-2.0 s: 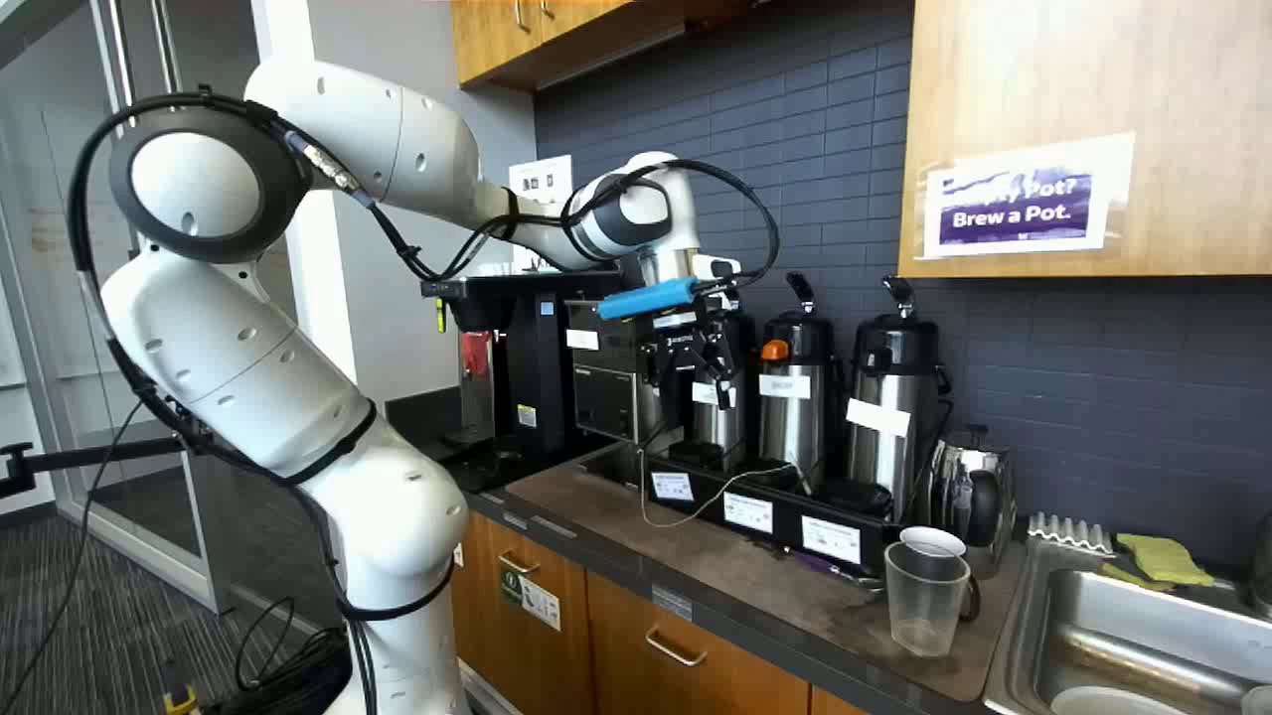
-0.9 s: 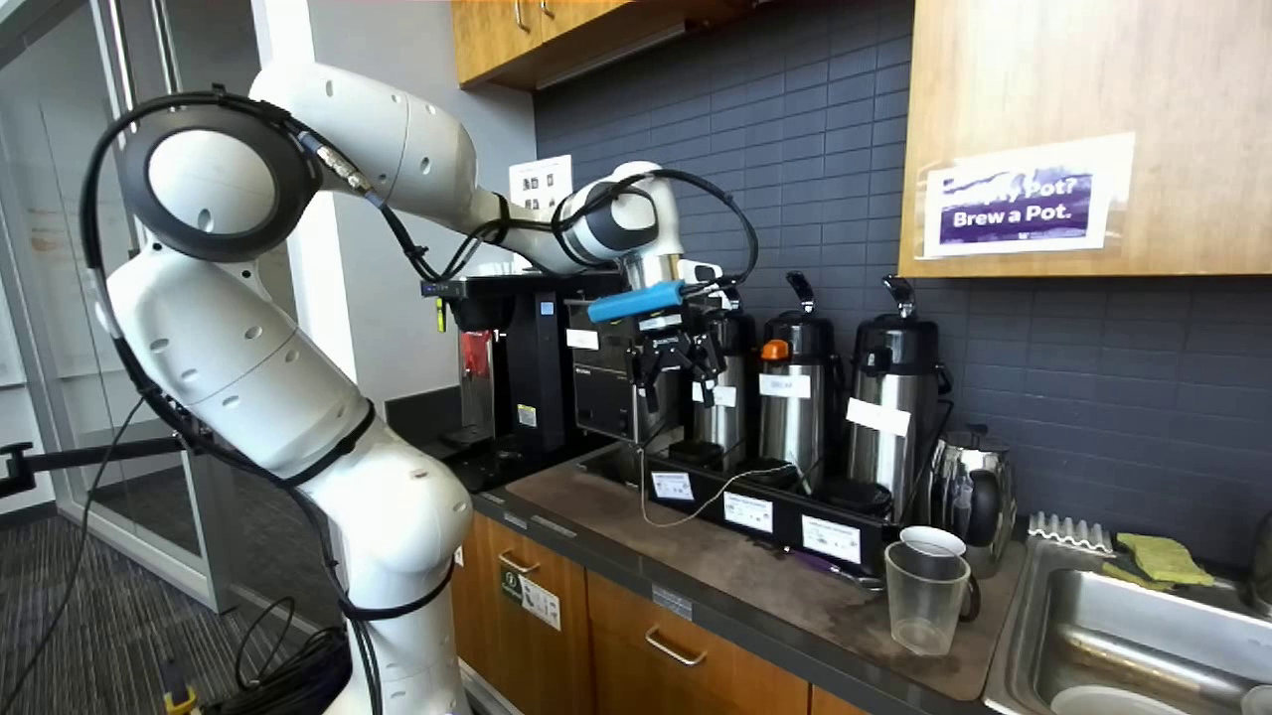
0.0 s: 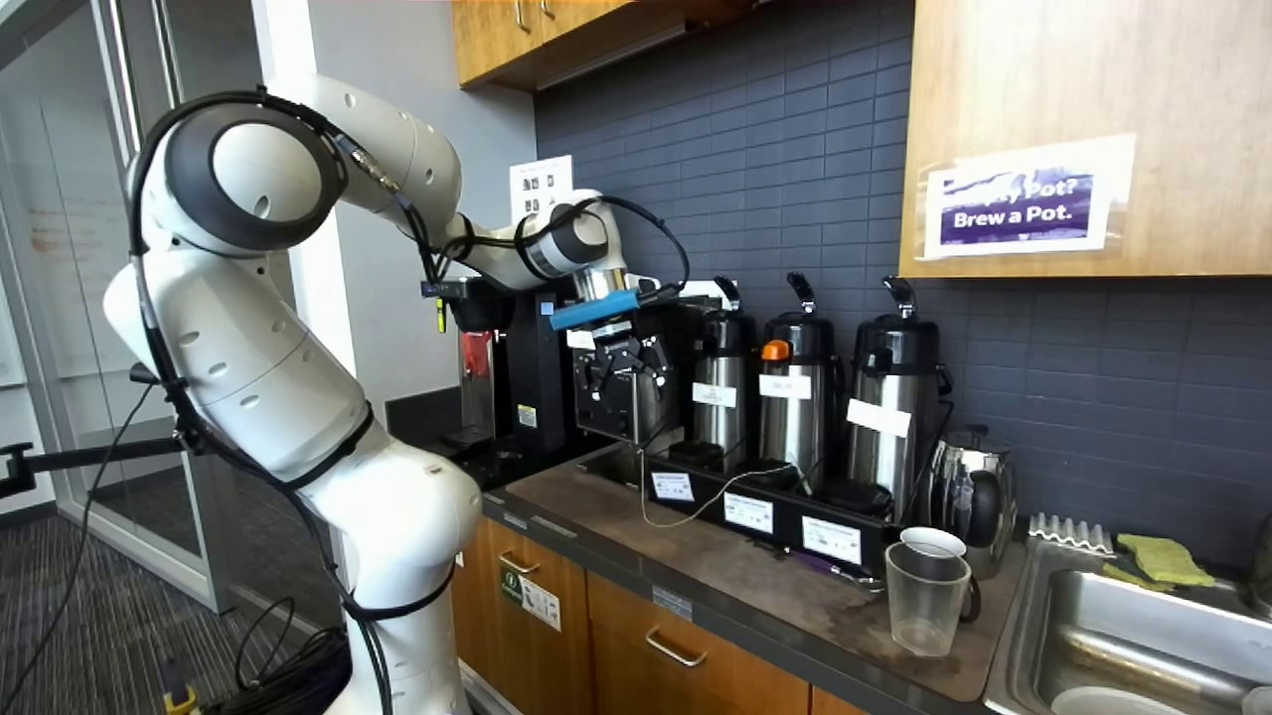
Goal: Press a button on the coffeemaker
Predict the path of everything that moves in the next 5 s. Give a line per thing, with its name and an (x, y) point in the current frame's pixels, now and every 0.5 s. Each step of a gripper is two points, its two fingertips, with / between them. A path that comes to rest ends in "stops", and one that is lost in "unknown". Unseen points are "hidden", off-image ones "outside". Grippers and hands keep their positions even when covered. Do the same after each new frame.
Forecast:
gripper: (660, 402)/(611, 413) (633, 399)/(585, 413) (601, 399)/(554, 414) (563, 399)/(518, 412) (525, 401)/(478, 412) (488, 397)/(442, 405) (456, 381)/(413, 394) (442, 370)/(406, 396) (466, 354)/(440, 387) stops

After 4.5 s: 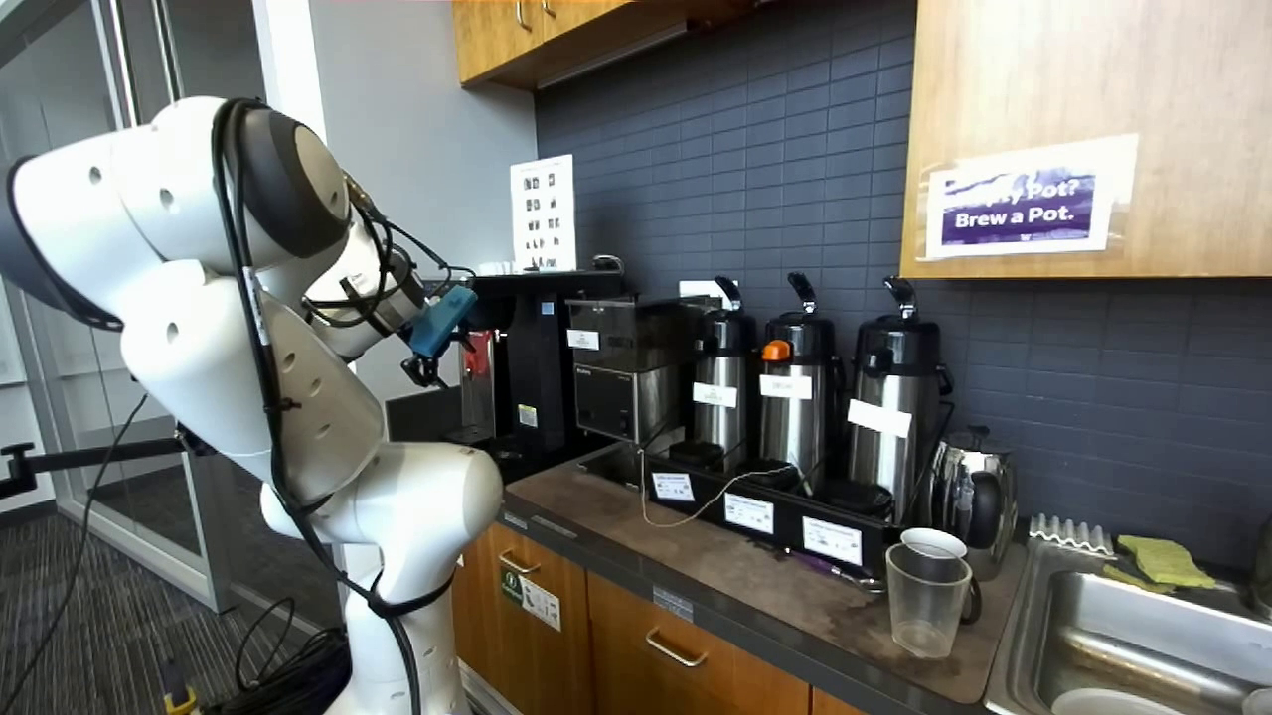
gripper: (472, 352)/(447, 386) (472, 352)/(447, 386) (474, 353)/(450, 387) (488, 352)/(471, 389) (507, 360)/(491, 396) (519, 372)/(504, 407) (530, 387)/(525, 401) (542, 394)/(542, 394) (553, 395)/(553, 395) (558, 403)/(558, 403) (560, 407)/(560, 408)

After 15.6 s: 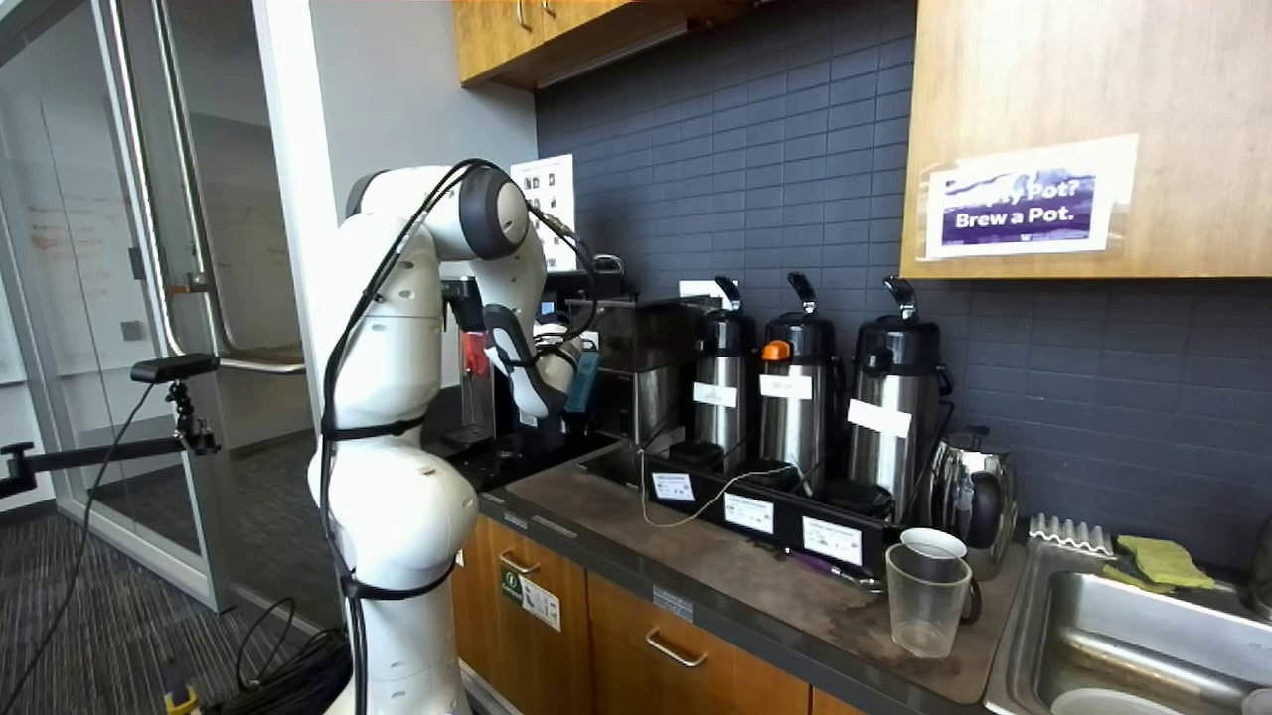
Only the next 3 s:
gripper: (593, 428)/(593, 428) (572, 433)/(572, 433) (538, 423)/(538, 423) (507, 408)/(506, 408) (475, 393)/(474, 394) (505, 370)/(505, 370) (527, 339)/(526, 340)

